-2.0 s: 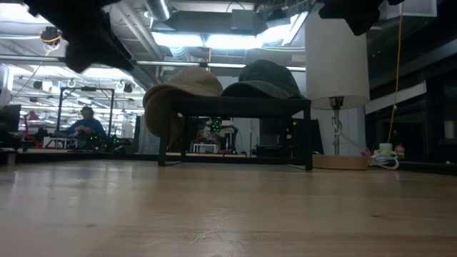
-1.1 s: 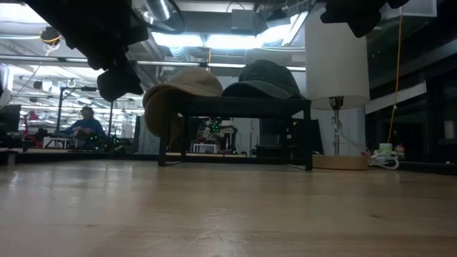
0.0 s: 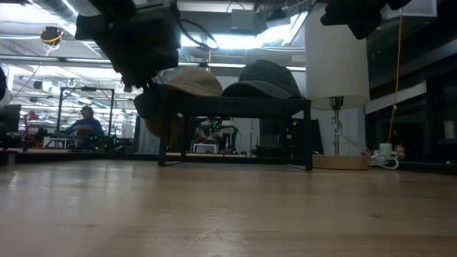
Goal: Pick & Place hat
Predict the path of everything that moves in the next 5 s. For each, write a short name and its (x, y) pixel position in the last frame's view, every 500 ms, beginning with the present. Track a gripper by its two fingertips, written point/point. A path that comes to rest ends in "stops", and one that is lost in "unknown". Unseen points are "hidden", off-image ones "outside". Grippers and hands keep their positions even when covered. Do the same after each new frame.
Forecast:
beige baseball cap: (184, 86) (185, 91) (193, 67) (197, 42) (199, 21) (199, 16) (198, 14) (197, 17) (196, 23) (194, 29) (201, 41)
brown baseball cap: (174, 114) (175, 113) (182, 89) (187, 65) (195, 39) (197, 33) (195, 31) (194, 33) (193, 38) (191, 43) (196, 54)
robot's left gripper: (154, 91)/(161, 107) (161, 95)/(162, 96) (163, 69)/(164, 71) (168, 41)/(169, 43) (163, 5)/(164, 6) outside outside (170, 8)/(171, 9) (177, 28)/(178, 28) (154, 12)/(154, 12) (163, 12)/(164, 13)
robot's right gripper: (329, 12)/(324, 21) (329, 14)/(324, 23) (329, 14)/(324, 23) (329, 14)/(324, 23) (327, 14)/(322, 22) outside outside outside outside/(307, 2) stops

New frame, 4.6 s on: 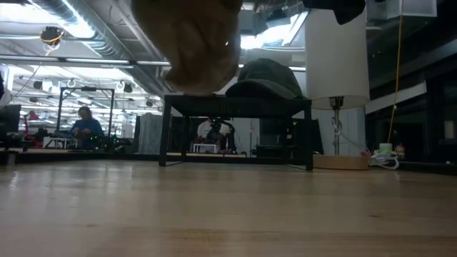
beige baseball cap: (194, 30) (202, 44) (210, 57) (214, 67) (215, 72) (219, 69) stops
brown baseball cap: (191, 44) (197, 56) (204, 68) (207, 76) (208, 79) (212, 80) stops
robot's left gripper: (155, 2)/(155, 2) (168, 18)/(169, 19) (184, 57)/(184, 61) (190, 58)/(190, 60) (183, 81)/(183, 91) (181, 64)/(181, 77) (175, 53)/(176, 58) (169, 47)/(165, 58) (182, 48)/(178, 69) (186, 59)/(185, 75) (188, 62)/(188, 63)

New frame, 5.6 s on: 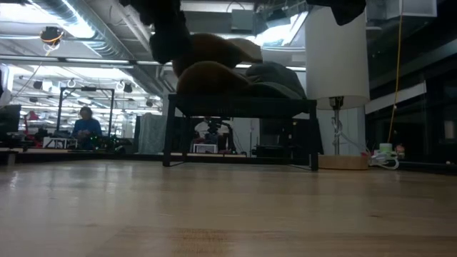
beige baseball cap: (217, 54) (213, 49) (217, 61) (216, 67) stops
robot's left gripper: (190, 40)/(190, 41) (186, 31)/(186, 31) (195, 42)/(195, 43) (191, 54)/(191, 55) (185, 57)/(186, 67) (185, 52)/(185, 65) (173, 28)/(178, 36) (166, 49)/(172, 50) (143, 53)/(138, 41) (122, 56)/(105, 37) (116, 55)/(97, 35)
robot's right gripper: outside outside outside outside outside outside/(310, 1) outside/(312, 5) (323, 2)/(315, 11) (362, 18)/(345, 29) outside outside

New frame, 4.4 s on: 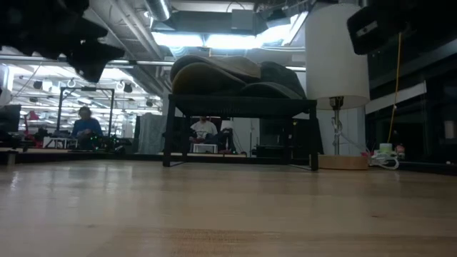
robot's left gripper: (124, 51)/(107, 32) (118, 55)/(99, 35) (117, 58)/(99, 39) (135, 71)/(124, 57) (139, 74)/(132, 63) (139, 80)/(133, 70) (134, 86)/(127, 76) (132, 96)/(127, 86) stops
robot's right gripper: outside/(370, 3) outside outside/(409, 2) (425, 9)/(403, 19) (402, 36)/(386, 43) (387, 50)/(374, 56) (389, 65)/(376, 71) stops

